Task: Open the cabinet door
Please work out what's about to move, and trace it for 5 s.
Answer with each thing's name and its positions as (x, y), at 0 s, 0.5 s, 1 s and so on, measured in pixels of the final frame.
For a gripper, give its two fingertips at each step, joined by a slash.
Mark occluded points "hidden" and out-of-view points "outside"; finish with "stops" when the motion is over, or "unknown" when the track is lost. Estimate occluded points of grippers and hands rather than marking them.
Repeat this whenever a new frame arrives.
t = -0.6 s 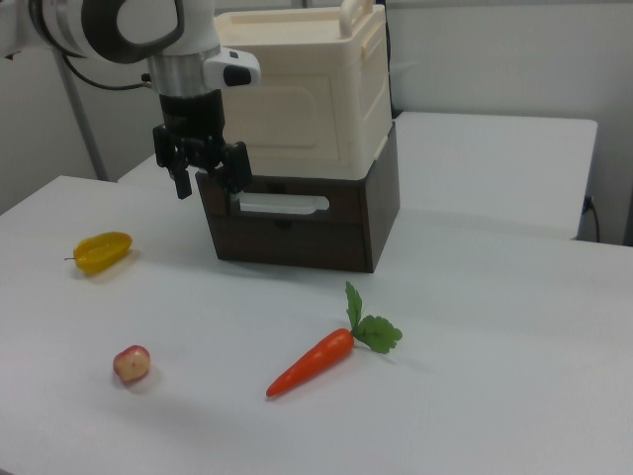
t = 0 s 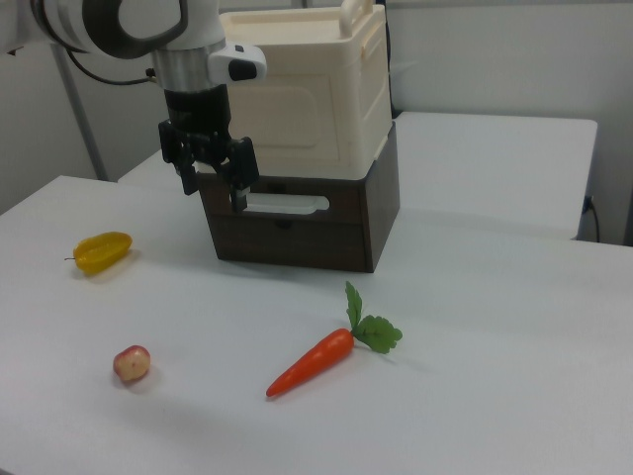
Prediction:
cream cabinet door: (267, 120) (267, 120) (267, 120) (267, 120) (267, 120) (267, 120) (267, 120) (267, 120) (271, 124) (275, 129) (279, 134)
black robot gripper: (190, 193)/(239, 211) (190, 186)/(240, 204) (191, 180)/(242, 196) (190, 162)/(241, 175) (188, 133)/(236, 140) (186, 129)/(227, 134) (191, 128)/(219, 131) (200, 128)/(211, 130) (203, 146)/(216, 148) (206, 167)/(222, 170) (209, 189)/(229, 193)

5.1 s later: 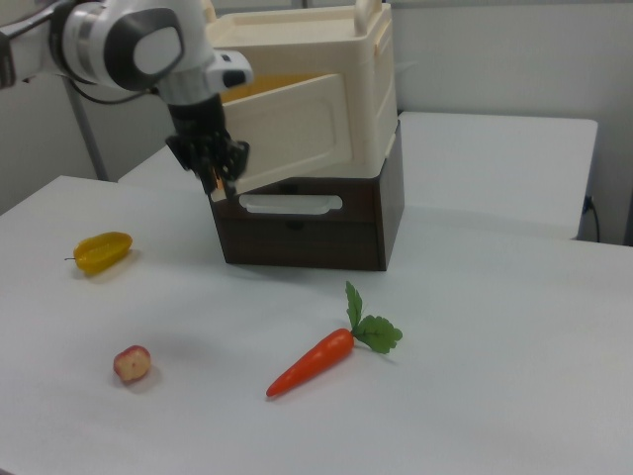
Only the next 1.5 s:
cream cabinet door: (280, 135) (284, 138) (289, 141) (293, 144)
black robot gripper: (210, 192)/(230, 196) (204, 197)/(235, 205) (198, 202)/(239, 214) (193, 206)/(243, 222)

